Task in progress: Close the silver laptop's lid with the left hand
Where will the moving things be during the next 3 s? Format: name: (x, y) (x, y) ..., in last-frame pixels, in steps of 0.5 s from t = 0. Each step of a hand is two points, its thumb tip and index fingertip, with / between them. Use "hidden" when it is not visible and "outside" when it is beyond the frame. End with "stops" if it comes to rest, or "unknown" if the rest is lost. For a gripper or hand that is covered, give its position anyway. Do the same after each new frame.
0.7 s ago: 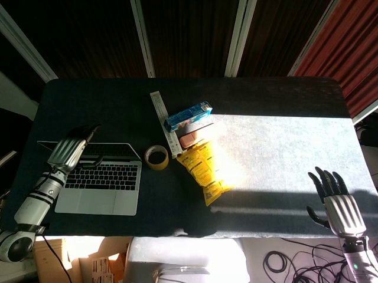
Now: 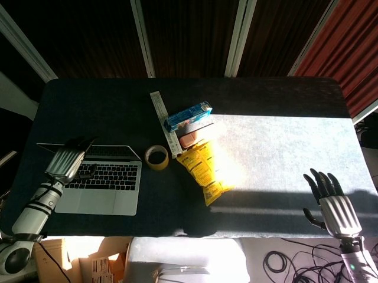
silver laptop: (94, 180) (94, 184) (95, 187) (97, 188) (99, 189) stops
left robot hand: (96, 165)/(96, 138) (97, 187)/(101, 160) (100, 207)/(106, 180) (102, 220)/(109, 193) (103, 226)/(110, 199) (104, 223)/(111, 196) (104, 213)/(107, 183)

